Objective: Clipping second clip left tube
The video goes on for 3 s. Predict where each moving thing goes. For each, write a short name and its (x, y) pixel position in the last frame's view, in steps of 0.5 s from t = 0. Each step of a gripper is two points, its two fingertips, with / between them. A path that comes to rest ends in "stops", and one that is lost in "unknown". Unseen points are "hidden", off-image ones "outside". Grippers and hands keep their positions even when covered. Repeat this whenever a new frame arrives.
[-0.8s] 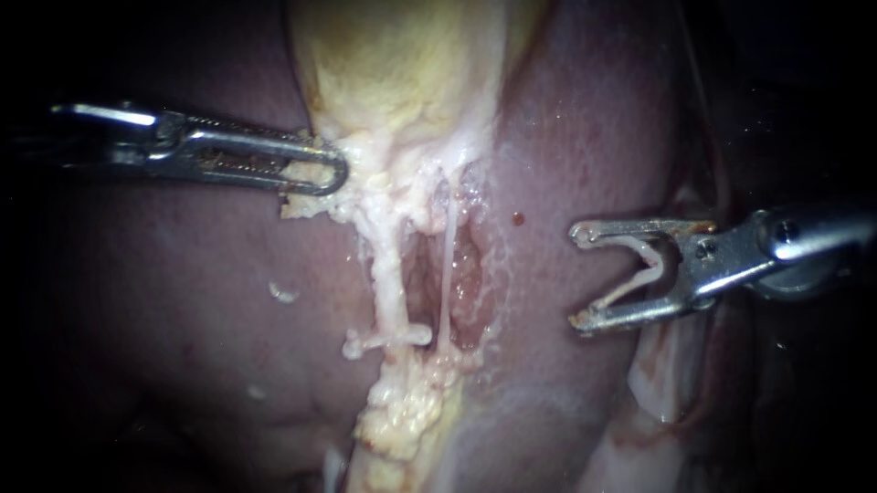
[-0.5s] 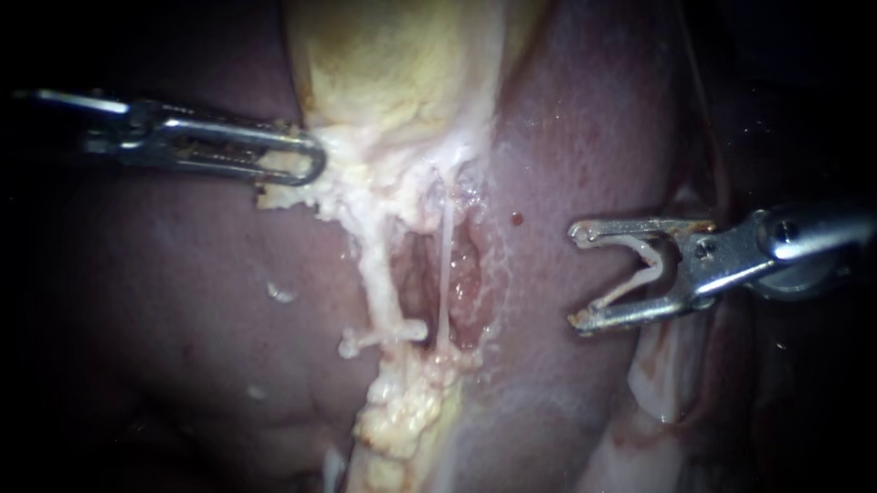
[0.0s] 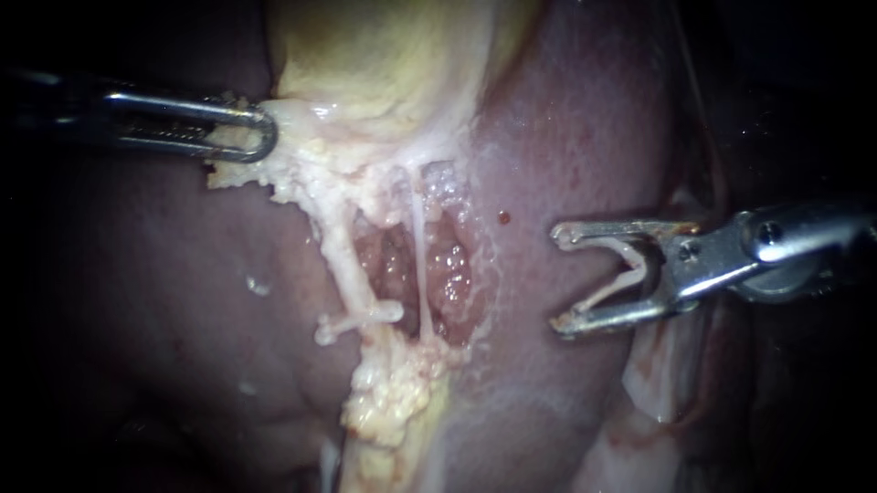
white surgical clip: (606, 273) (520, 300) (458, 310) (429, 304) (406, 319) (396, 343) (386, 367)
left gripper: (275, 133)/(267, 145) (279, 135)/(271, 148) (282, 138)/(274, 150) (284, 138)/(276, 151) (285, 140)/(277, 152) (286, 144)/(277, 157) (286, 149)/(278, 161)
right gripper: (555, 234)/(555, 327) (469, 267)/(471, 355) (409, 280)/(411, 362) (383, 276)/(386, 355) (361, 293)/(365, 371) (351, 318)/(352, 392) (341, 342)/(338, 413)

